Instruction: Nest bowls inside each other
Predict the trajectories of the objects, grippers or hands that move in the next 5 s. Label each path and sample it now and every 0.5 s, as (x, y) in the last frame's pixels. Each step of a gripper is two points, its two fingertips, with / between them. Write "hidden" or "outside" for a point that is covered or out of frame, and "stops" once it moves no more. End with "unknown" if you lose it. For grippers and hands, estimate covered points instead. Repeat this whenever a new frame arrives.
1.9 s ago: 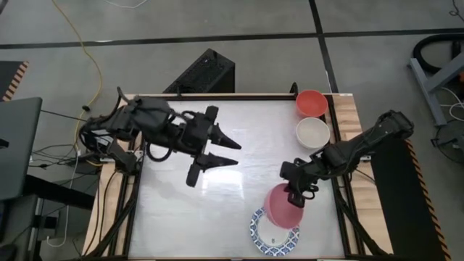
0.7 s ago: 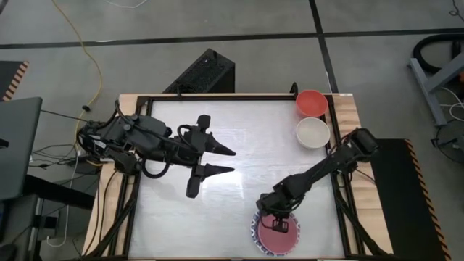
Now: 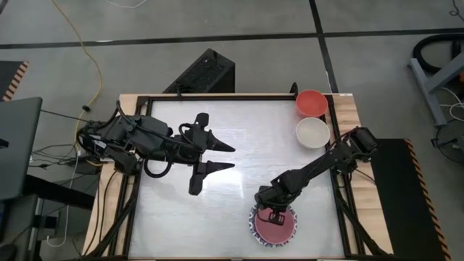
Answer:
pink bowl: (275, 225) (275, 219) (274, 217) (274, 214) stops
blue and white patterned bowl: (273, 223) (273, 216) (271, 214) stops
robot's left gripper: (235, 151)/(235, 165) (235, 147)/(235, 161) (234, 150)/(234, 163) (235, 150)/(235, 164) (235, 151)/(234, 165) (238, 151)/(237, 165) (250, 156)/(250, 168) (259, 169)/(259, 179) (269, 161)/(270, 170) (256, 112)/(259, 119) (240, 138)/(243, 144)
robot's right gripper: (276, 207)/(276, 205) (275, 201)/(276, 199) (276, 200)/(276, 197) (275, 200)/(276, 193) (274, 197)/(275, 189) (265, 190)/(266, 182) (263, 179)/(264, 171) (266, 160)/(267, 152) (284, 140)/(288, 134) (293, 140)/(299, 134) (300, 137)/(307, 133)

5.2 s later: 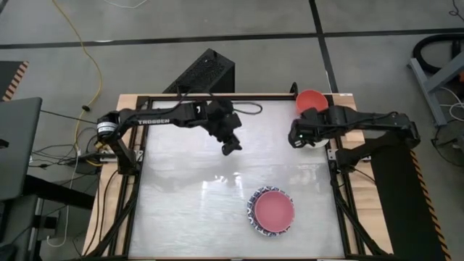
robot's left gripper: (240, 142)/(242, 147) (249, 108)/(251, 111) (245, 102)/(246, 105) (250, 99)/(251, 102) (256, 103)/(257, 108) (256, 104)/(257, 109) (253, 100)/(254, 105) (251, 93)/(252, 97) (238, 84)/(240, 86) (226, 82)/(226, 82) (217, 80)/(217, 80)
robot's right gripper: (304, 135)/(312, 132) (299, 138)/(306, 133) (295, 133)/(305, 125) (306, 138)/(316, 130) (302, 144)/(309, 135) (300, 144)/(307, 135) (297, 145)/(304, 136) (301, 141)/(305, 137) (302, 139)/(303, 138) (302, 142)/(302, 142) (299, 146)/(299, 146)

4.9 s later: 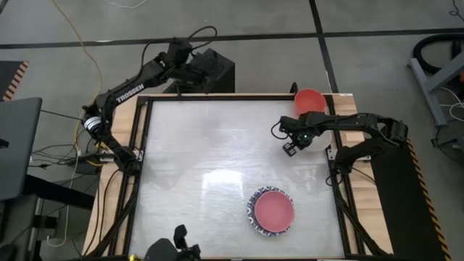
white bowl: (315, 136) (316, 142) (312, 142) (308, 141) (305, 135) (302, 126) (301, 115) (297, 104) (289, 98) (282, 97) (276, 103)
robot's left gripper: (219, 81)/(219, 81) (215, 81)/(215, 81) (218, 85)/(218, 85) (213, 102)/(213, 102) (210, 110)/(210, 110) (213, 117)/(213, 117) stops
robot's right gripper: (299, 145)/(300, 145) (299, 148)/(299, 148) (292, 145)/(292, 145) (291, 146)/(291, 146) (288, 141)/(288, 141) (289, 135)/(289, 135) (284, 121)/(284, 121) (281, 108)/(281, 107) (273, 104)/(273, 104) (270, 107)/(270, 107) (267, 117)/(267, 117)

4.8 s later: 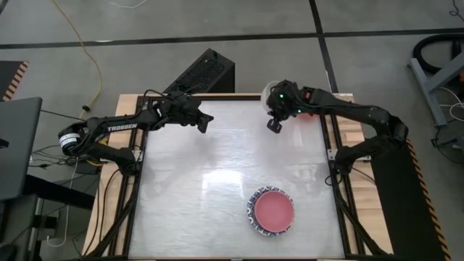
white bowl: (278, 98) (273, 109) (268, 121) (270, 130) (272, 145) (276, 159) (276, 173) (277, 187) (281, 195) stops
robot's left gripper: (214, 117)/(214, 117) (215, 120)/(215, 120) (216, 120)/(216, 120) (215, 122)/(215, 122) (215, 126)/(215, 126) (215, 127)/(215, 127) (216, 129)/(216, 129) (217, 134)/(217, 134) (218, 137)/(218, 137) stops
robot's right gripper: (268, 112)/(268, 112) (268, 125)/(268, 125) (266, 139)/(266, 139) (270, 149)/(270, 148) (271, 164)/(271, 164) (275, 179)/(275, 179) (275, 189)/(275, 189) (278, 206)/(278, 205) (285, 217)/(285, 217) stops

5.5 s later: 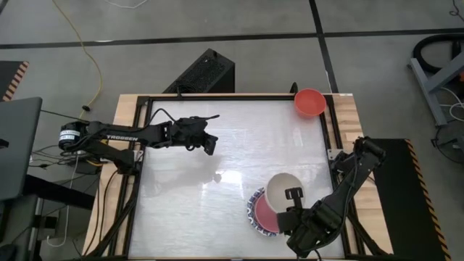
white bowl: (285, 194) (285, 193) (284, 193) (284, 193) (287, 189) (288, 187) (284, 195) (279, 202) (276, 206) stops
robot's right gripper: (287, 214)/(287, 214) (287, 214)/(287, 213) (287, 214)/(287, 213) (286, 213)/(286, 212) (288, 211)/(288, 210) (290, 208)/(290, 208) (280, 214)/(280, 214) (278, 223)/(277, 223) (279, 227)/(279, 227) (280, 231)/(280, 230) (281, 232)/(281, 231)

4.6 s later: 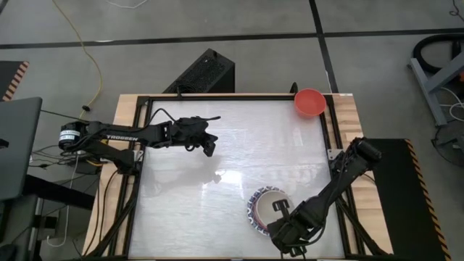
robot's right gripper: (281, 232)/(280, 231) (281, 232)/(281, 231) (278, 230)/(278, 226) (281, 226)/(279, 216) (283, 224)/(281, 215) (282, 220)/(280, 208) (278, 222)/(277, 210) (283, 219)/(283, 218) (282, 220)/(283, 219) (284, 220)/(284, 220) (284, 223)/(284, 223)

